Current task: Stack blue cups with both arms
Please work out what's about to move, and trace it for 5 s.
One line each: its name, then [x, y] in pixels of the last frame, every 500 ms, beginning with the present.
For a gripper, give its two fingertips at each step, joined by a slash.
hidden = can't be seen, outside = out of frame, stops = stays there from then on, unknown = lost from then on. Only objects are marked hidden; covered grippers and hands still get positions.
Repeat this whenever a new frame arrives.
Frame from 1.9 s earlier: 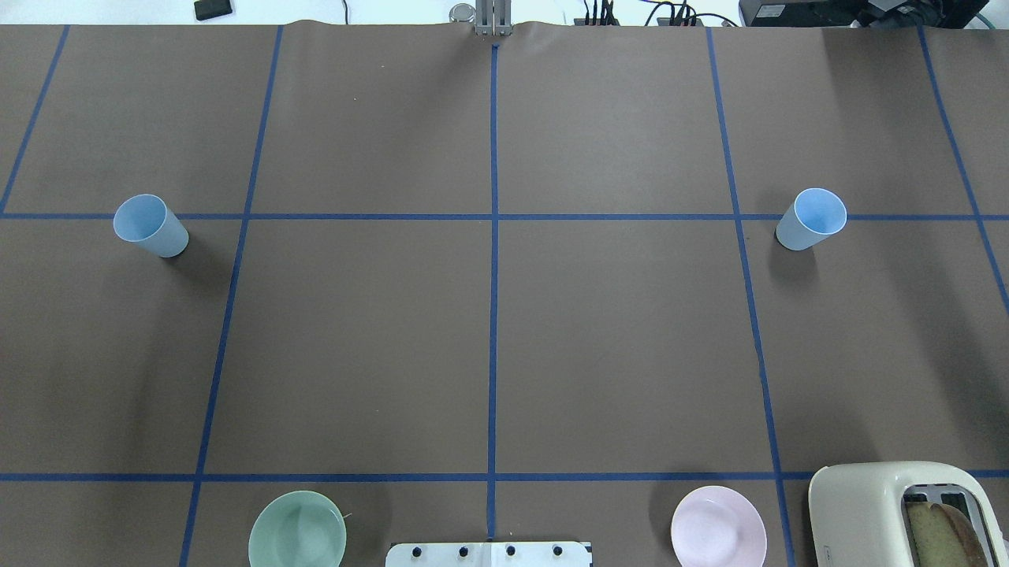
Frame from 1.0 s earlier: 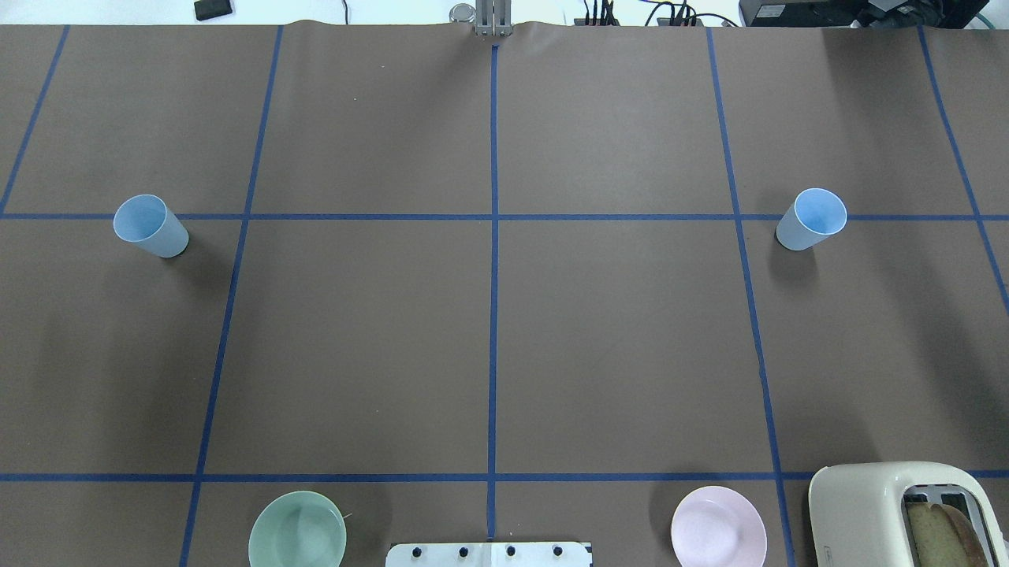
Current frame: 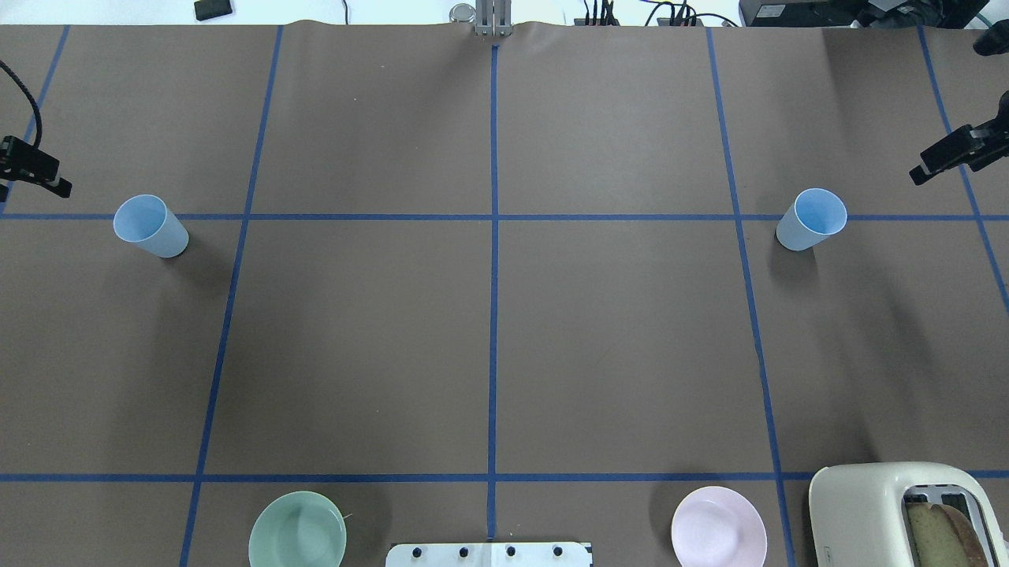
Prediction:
light blue cup: [151, 225] [151, 225] [151, 225] [151, 225] [152, 225] [157, 225] [167, 218] [212, 178] [299, 166] [391, 192] [448, 226]
robot's left gripper: [8, 195]/[67, 192] [63, 211]/[119, 209] [76, 211]/[131, 210] [88, 219]/[138, 218] [109, 231]/[149, 231] [130, 231]/[140, 231] [140, 223]/[142, 223] [187, 182]/[189, 182] [266, 169]/[268, 168] [378, 201]/[380, 200] [434, 243]/[435, 242]
robot's right gripper: [915, 179]/[968, 166] [893, 189]/[943, 176] [879, 191]/[928, 176] [863, 187]/[911, 171] [861, 186]/[909, 170] [861, 186]/[910, 170] [862, 186]/[910, 170] [863, 188]/[912, 171] [856, 195]/[902, 178] [841, 199]/[886, 183] [825, 208]/[870, 191]

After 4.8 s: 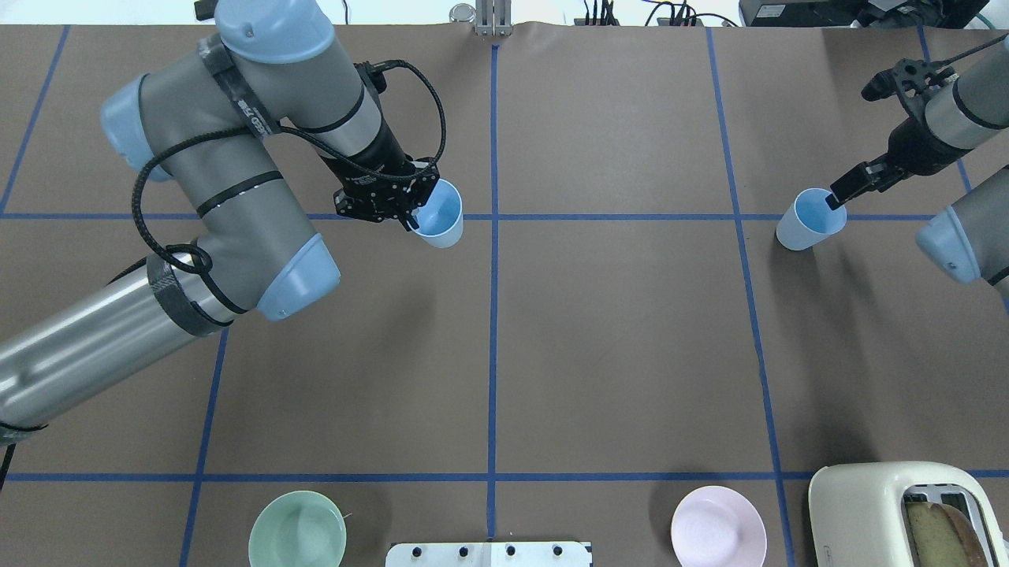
light blue cup: [435, 213] [462, 241] [485, 266] [484, 269] [491, 274] stops
light blue cup: [810, 219] [810, 219] [810, 219] [810, 219] [810, 219] [806, 217] [799, 203] [792, 188] [764, 167] [664, 176] [601, 199]
robot's left gripper: [411, 224]/[413, 223] [451, 259]/[452, 259] [461, 273]/[462, 272] [460, 276]/[462, 276] [467, 281]/[469, 280] [469, 281]/[472, 280] [449, 281]/[495, 270] [442, 256]/[494, 243] [379, 202]/[433, 190] [285, 160]/[347, 160] [170, 139]/[233, 150]
robot's right gripper: [831, 204]/[875, 187] [820, 212]/[865, 194] [818, 215]/[859, 197] [817, 215]/[844, 203] [818, 211]/[834, 204] [820, 209]/[827, 205] [822, 207]/[824, 206] [816, 186]/[818, 185] [787, 156]/[789, 155] [689, 168]/[691, 167] [600, 186]/[603, 186]

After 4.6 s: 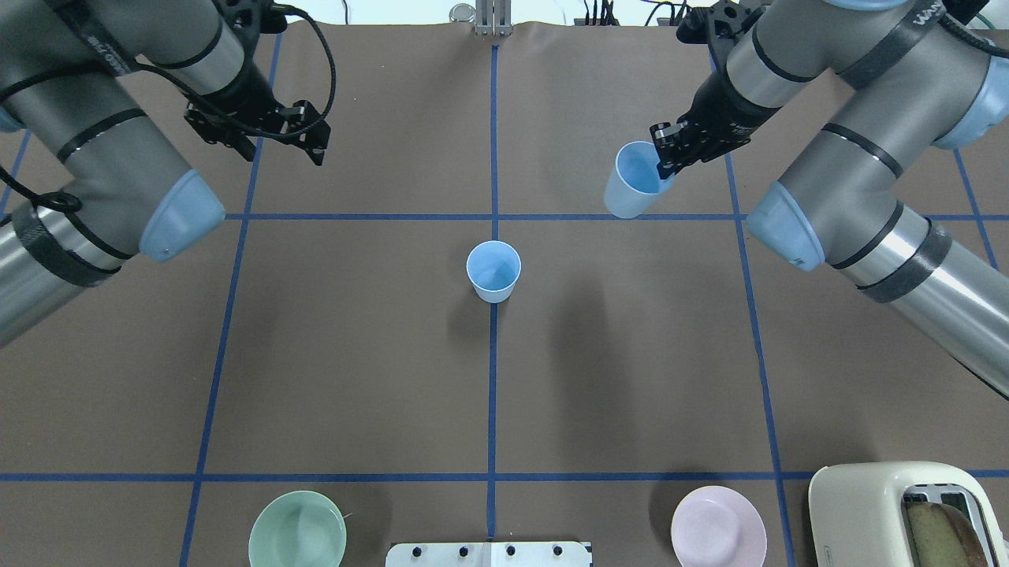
light blue cup: [637, 180] [589, 206] [541, 232] [493, 258] stops
robot's left gripper: [257, 155]/[320, 158] [149, 137]/[211, 149] [115, 138]/[177, 151] [111, 140]/[173, 153] [110, 141]/[173, 154] [110, 142]/[172, 154] [110, 141]/[172, 154] [88, 128]/[151, 143] outside/[38, 127] outside outside
robot's right gripper: [664, 172]/[666, 172] [582, 191]/[585, 191] [535, 229]/[537, 228] [521, 250]/[523, 250] [518, 248]/[520, 248] [518, 247]/[522, 246] [499, 245]/[542, 239] [513, 198]/[577, 196] [610, 132]/[672, 131] [733, 84]/[795, 74] [919, 74]/[981, 70]

